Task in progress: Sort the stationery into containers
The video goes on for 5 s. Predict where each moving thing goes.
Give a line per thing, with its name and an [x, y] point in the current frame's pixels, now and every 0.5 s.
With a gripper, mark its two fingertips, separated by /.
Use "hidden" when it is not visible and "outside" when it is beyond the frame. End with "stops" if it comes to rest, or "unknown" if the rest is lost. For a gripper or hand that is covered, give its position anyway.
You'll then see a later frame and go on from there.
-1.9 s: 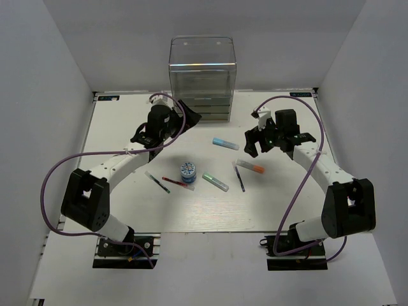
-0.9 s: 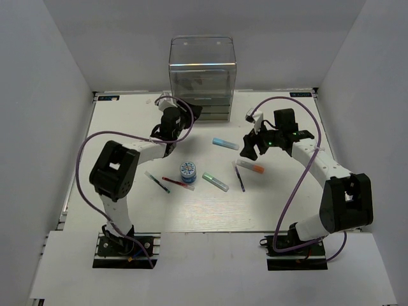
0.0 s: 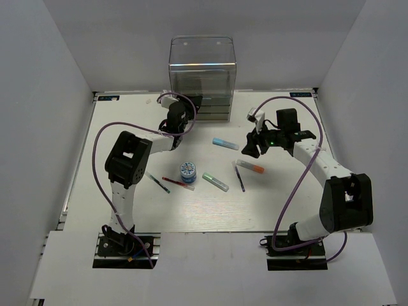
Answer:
blue patterned round jar: [188, 172] [188, 172] [188, 172] [188, 172] [188, 172] [188, 172] [188, 172] [191, 169] [210, 146] [217, 126] [214, 107]
robot's left gripper: [196, 102]/[200, 96] [196, 96]/[196, 95] [195, 97]/[195, 96] [195, 95]/[195, 94] [195, 95]/[196, 94] [196, 93]/[196, 92] [196, 92]/[196, 91] [196, 91]/[196, 91] [196, 90]/[196, 89] [196, 86]/[196, 86] [196, 85]/[196, 84]
robot's right gripper: [242, 151]/[247, 143] [242, 150]/[246, 145] [242, 153]/[244, 148] [228, 163]/[228, 144] [208, 166]/[204, 150] [196, 175]/[191, 158] [189, 179]/[186, 163] [188, 178]/[185, 165] [208, 159]/[209, 143] [213, 131]/[217, 116] [211, 113]/[217, 100]

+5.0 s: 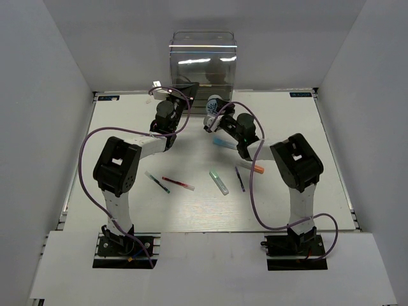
blue patterned round jar: [214, 106] [214, 86] [217, 84] [218, 83] [218, 83] [219, 82] [219, 82] [219, 82] [219, 81] [219, 80] [216, 71]
robot's left gripper: [196, 85]/[196, 84] [196, 82]/[196, 82] [196, 81]/[196, 80] [196, 77]/[196, 76] [194, 87]/[195, 86] [196, 90]/[199, 86] [198, 84]/[201, 80] [199, 78]/[202, 74] stops
robot's right gripper: [211, 111]/[217, 98] [209, 90]/[218, 79] [214, 88]/[223, 77] [216, 85]/[227, 75] [216, 85]/[228, 76] [215, 85]/[227, 76] [215, 86]/[228, 77] [214, 85]/[227, 77] [213, 84]/[226, 77] [214, 83]/[228, 77] [213, 95]/[228, 86]

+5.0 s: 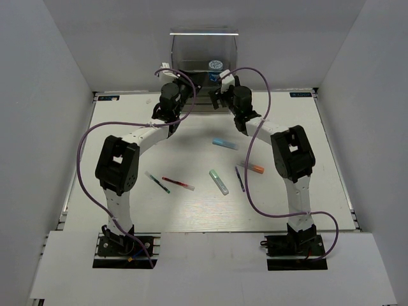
robot's left gripper: [201, 76]/[205, 72] [201, 75]/[204, 72] [195, 101]/[200, 96] [201, 109]/[205, 103] [204, 105]/[206, 101] [202, 104]/[205, 98] [205, 98]/[205, 98] [203, 105]/[203, 105] [201, 114]/[202, 112] [198, 122]/[203, 114] [189, 135]/[198, 126]
robot's right gripper: [213, 95]/[228, 86] [216, 117]/[230, 107] [221, 123]/[231, 115] [233, 120]/[241, 115] [239, 130]/[243, 128] [240, 131]/[243, 129] [240, 134]/[243, 131] [236, 146]/[242, 139] [228, 150]/[232, 139] [226, 149]/[231, 138] [226, 149]/[228, 143]

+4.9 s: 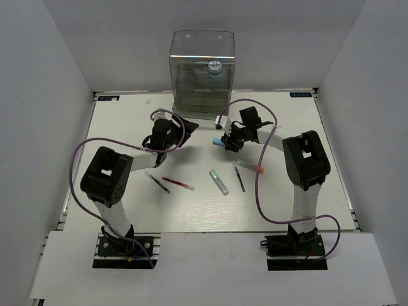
blue highlighter: [226, 144] [225, 145] [212, 95] [213, 104] stops
green highlighter: [219, 182] [219, 182] [219, 182] [219, 182] [219, 182] [219, 182] [218, 177] [213, 114] [207, 106] [199, 111] [197, 115]
robot's left gripper: [190, 134]/[198, 125] [182, 148]/[196, 136] [189, 157]/[203, 142] [197, 169]/[212, 155] [206, 180]/[222, 168] [210, 185]/[224, 176] [215, 181]/[219, 178] [214, 109]/[216, 104] [202, 107]/[204, 102] [202, 108]/[206, 95] [195, 106]/[204, 91]
robot's right gripper: [226, 149]/[228, 141] [227, 150]/[228, 146] [213, 98]/[214, 93] [214, 108]/[215, 103] [217, 111]/[220, 101] [235, 124]/[242, 115] [251, 125]/[253, 123] [252, 153]/[256, 147] [252, 155]/[257, 146] [252, 165]/[258, 153] [254, 170]/[257, 162]

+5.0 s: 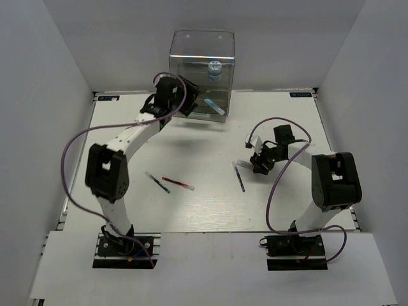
blue highlighter: [214, 106] [214, 106] [214, 106] [214, 106] [214, 106] hidden hidden [215, 94] stops
green highlighter: [197, 115] [197, 115] [197, 115] [197, 115] [197, 115] [197, 115] [199, 108] [200, 104] stops
orange highlighter: [251, 166] [239, 138] [223, 108] [208, 111] [208, 109] hidden hidden [210, 99] stops
robot's left gripper: [197, 104]/[205, 90] [186, 137]/[195, 123] [189, 140]/[197, 127] [185, 144]/[194, 132] [175, 155]/[186, 143] [171, 156]/[183, 144] [170, 158]/[182, 145] [171, 156]/[182, 144] [176, 153]/[185, 139] [187, 133]/[192, 124] [194, 115]/[196, 110]
robot's right gripper: [254, 171]/[257, 162] [254, 156]/[255, 152] [229, 113]/[230, 108] [211, 109]/[213, 101] [203, 114]/[203, 114] [204, 124]/[204, 124] [206, 108]/[206, 108] [211, 107]/[211, 107] [212, 105]/[212, 105] [216, 125]/[218, 118] [233, 126]/[234, 126]

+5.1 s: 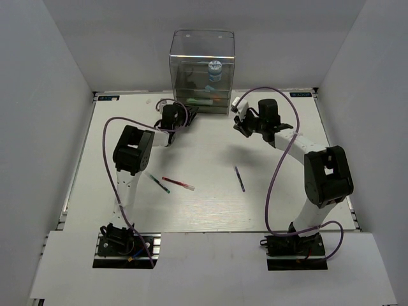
purple pen: [239, 177] [239, 177] [239, 177] [239, 177] [239, 177] [239, 177] [239, 175] [235, 157] [217, 121] [210, 117] [209, 118]
robot's left gripper: [195, 113]/[197, 108] [200, 107]/[201, 105] [200, 108]/[200, 107] [200, 120]/[201, 117] [197, 130]/[201, 122] [179, 126]/[191, 115] [153, 163]/[165, 147] [147, 179]/[159, 163] [149, 183]/[160, 169] [150, 185]/[161, 171] [153, 183]/[160, 175]
robot's right gripper: [234, 127]/[235, 126] [238, 128]/[239, 127] [237, 131]/[239, 128] [234, 142]/[240, 133] [236, 151]/[242, 142] [234, 169]/[239, 162] [237, 178]/[241, 173] [238, 168]/[238, 168] [215, 109]/[215, 109] [212, 107]/[212, 107] [212, 118]/[215, 108]

